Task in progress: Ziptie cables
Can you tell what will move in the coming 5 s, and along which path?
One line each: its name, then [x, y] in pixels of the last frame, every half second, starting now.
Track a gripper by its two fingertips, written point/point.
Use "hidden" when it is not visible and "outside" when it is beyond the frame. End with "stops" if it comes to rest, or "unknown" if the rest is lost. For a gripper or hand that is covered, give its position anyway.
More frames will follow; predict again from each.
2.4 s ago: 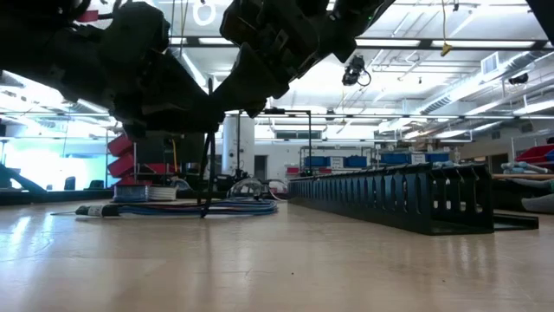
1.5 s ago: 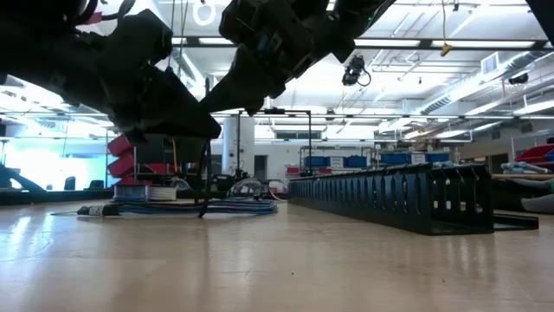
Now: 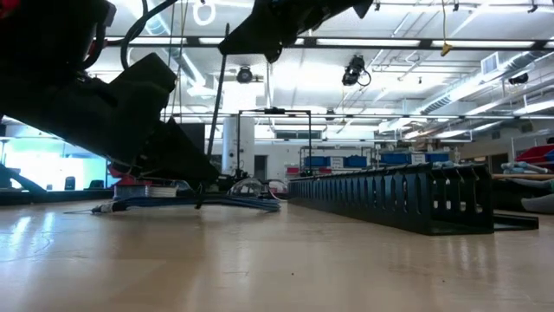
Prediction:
multicoloured cable bundle: [196, 203] [196, 198] [195, 196] [189, 197] [172, 202] [154, 207] [134, 211] [138, 194] [143, 191] [164, 167] [186, 143]
black zip tie: [215, 117] [217, 109] [218, 112] [215, 134] [192, 147] [170, 159] [145, 169] [161, 140] [173, 126] [191, 100] [209, 74]
black zip tie: [151, 207] [151, 207] [151, 207] [152, 207] [155, 206] [158, 206] [160, 205] [130, 204] [143, 204] [167, 182] [190, 161]
flat black duct cover: [437, 213] [437, 213] [437, 213] [437, 213] [437, 213] [437, 213] [437, 213] [437, 213] [434, 213] [429, 213] [425, 213]
robot's left gripper: [216, 179]/[216, 179] [214, 182]/[215, 181] [214, 183]/[214, 183] [213, 179]/[214, 179] [190, 200]/[190, 200] [172, 194]/[172, 194] [147, 200]/[147, 200] [167, 173]/[167, 173] [177, 169]/[177, 169] [187, 155]/[187, 155] [227, 107]/[227, 107]
robot's right gripper: [220, 47]/[220, 47] [228, 38]/[228, 38] [230, 34]/[230, 34] [266, 72]/[264, 79] [276, 94]/[275, 102] [244, 139]/[247, 148] [222, 173]/[230, 177] [224, 180]/[239, 186] [225, 204]/[241, 207] [242, 210]/[243, 210] [238, 135]/[238, 135]

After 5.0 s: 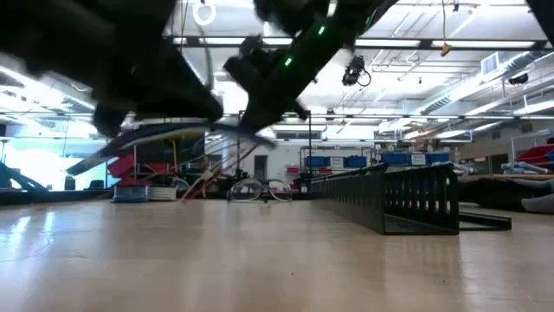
multicoloured cable bundle: [186, 143] [273, 117] [339, 106] [364, 100] [382, 132] [375, 149] [369, 155] [326, 111] [300, 79] [307, 74] [322, 72]
black zip tie: [209, 74] [275, 43] hidden hidden [401, 74] [397, 84] hidden [267, 22] hidden hidden hidden
black zip tie: [190, 161] [241, 156] [273, 153] [290, 158] [268, 180] [243, 187] [245, 189] [242, 188] [254, 168] [262, 166] [273, 166]
black slotted cable duct: [381, 196] [381, 196] [381, 196] [381, 196] [383, 197] [393, 198] stops
flat black duct cover: [425, 213] [425, 213] [425, 213] [425, 213] [425, 213] [435, 213] stops
robot's left gripper: [227, 107]/[227, 107] [304, 74]/[304, 74] [378, 65]/[378, 65] [401, 53]/[401, 53] [419, 93]/[419, 93] [413, 110]/[413, 110] [409, 112]/[409, 112] [329, 69]/[329, 69] [280, 1]/[280, 1] outside [303, 4]/[303, 4]
robot's right gripper: [238, 135]/[238, 135] [290, 124]/[290, 124] [317, 126]/[317, 126] [332, 127]/[332, 127] [333, 165]/[333, 165] [313, 164]/[314, 165] [307, 108]/[311, 122] [349, 46]/[348, 65] outside/[345, 16] [310, 8]/[305, 21] [297, 35]/[295, 42]

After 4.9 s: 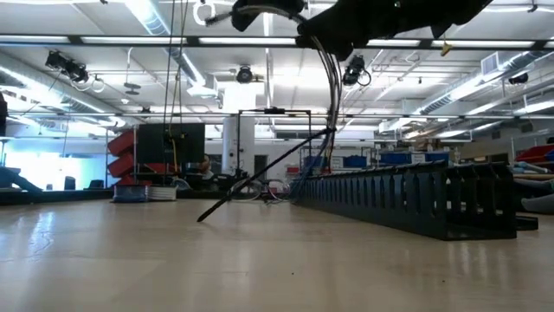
multicoloured cable bundle: [319, 74] [338, 67] [357, 60] [365, 51] [351, 40] [333, 39] [329, 43] [333, 35] [317, 35] [260, 56] [254, 58]
black zip tie: hidden hidden hidden hidden hidden hidden hidden hidden [281, 13] [225, 29] [217, 29]
black zip tie: [267, 169] [298, 152] [329, 136] [345, 107] [364, 49] [397, 7] [395, 11] [372, 3] [414, 37] [286, 101] [289, 99]
robot's left gripper: [301, 6]/[301, 6] [299, 12]/[300, 9] outside outside outside outside outside outside outside outside outside
robot's right gripper: [298, 29]/[295, 39] [297, 36]/[297, 36] [332, 34]/[332, 34] outside outside outside outside outside outside [319, 67]/[326, 89] [317, 163]/[333, 171]

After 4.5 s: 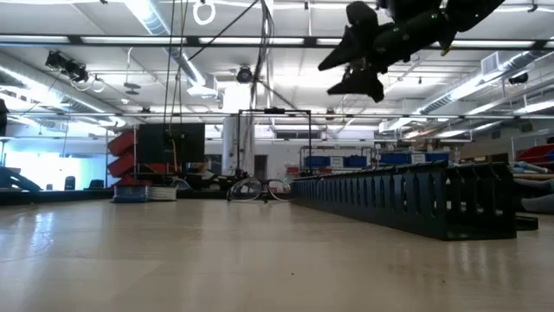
multicoloured cable bundle: [260, 56] [254, 58] [248, 60] [246, 61] [244, 62] [242, 62] [243, 61] [274, 43] [325, 30] [302, 34] [280, 38]
black zip tie: [225, 29] [217, 29] [208, 29] [208, 27] [211, 26] [209, 28] [208, 30] [248, 23] [260, 13] [237, 10] [215, 7]
black zip tie: [286, 101] [289, 99] [291, 96] [291, 100] [295, 98] [299, 95] [290, 109] [312, 91] [346, 30] [323, 22] [299, 14]
black slotted cable duct: [396, 198] [401, 194] [405, 191] [376, 168] [293, 166] [247, 186] [245, 194] stops
flat black duct cover: [438, 213] hidden hidden [411, 206] stops
robot's right gripper: [319, 67]/[326, 89] [317, 163]/[333, 171] [326, 184]/[333, 186] [294, 149]/[294, 149] [217, 154]/[217, 154] [196, 172]/[197, 172] [214, 32]/[216, 41] outside [250, 27]/[250, 27] [273, 72]/[273, 72] outside

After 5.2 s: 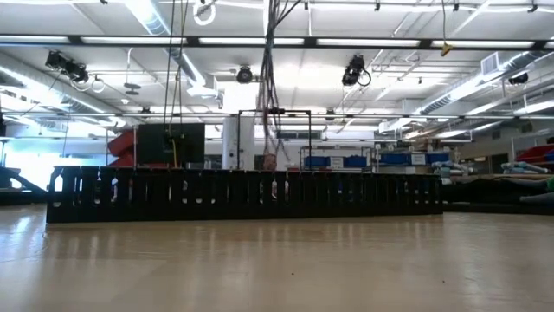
multicoloured cable bundle: [271, 39] [345, 21] [347, 9] [289, 34] [266, 48] [277, 43] [283, 39] [287, 39] [295, 37] [284, 47] [260, 116]
black zip tie: [206, 5] [166, 3] [177, 11] [194, 11] [200, 7] [202, 6] [203, 5] [193, 5] [159, 7] [106, 45] [117, 146]
black zip tie: [290, 10] [353, 5] [381, 9] [333, 67] [318, 99] [351, 89] [371, 84] [359, 80] [338, 68] [352, 63] [339, 98]
robot's left gripper: outside outside outside outside outside outside outside outside outside outside [142, 101]/[142, 101]
robot's right gripper: outside outside outside outside outside [296, 15]/[306, 33] [272, 24]/[283, 44] [275, 32]/[279, 38] [289, 32]/[289, 32] [290, 73]/[290, 73] [287, 135]/[287, 135]

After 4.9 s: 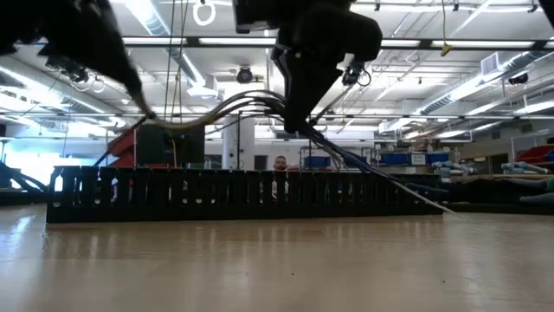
multicoloured cable bundle: [260, 113] [263, 131] [261, 140] [265, 152] [269, 163] [269, 166] [265, 167] [263, 169] [264, 169] stops
black zip tie: [117, 143] [117, 159] [126, 173] [135, 172] [145, 153] [149, 141] [150, 132] [152, 124] [152, 120] [153, 115] [153, 113]
black zip tie: [339, 97] [339, 103] [341, 101] [350, 100] [365, 101] [370, 91] [343, 81] [318, 78] stops
robot's left gripper: [143, 87]/[143, 87] [123, 120]/[123, 120] [111, 142]/[111, 142] [108, 159]/[108, 159] [104, 167]/[104, 167] [102, 171]/[102, 171] [97, 176]/[97, 176] [96, 177]/[96, 177] [95, 178]/[95, 178] [98, 177]/[98, 177] [106, 177]/[106, 177]
robot's right gripper: [289, 131]/[289, 131] [284, 147]/[284, 147] [300, 150]/[300, 150] [305, 151]/[304, 152] [375, 150]/[366, 151] [401, 112]/[393, 113] [356, 68]/[355, 68] outside [383, 97]/[383, 97] [383, 113]/[383, 113] [381, 92]/[380, 93]

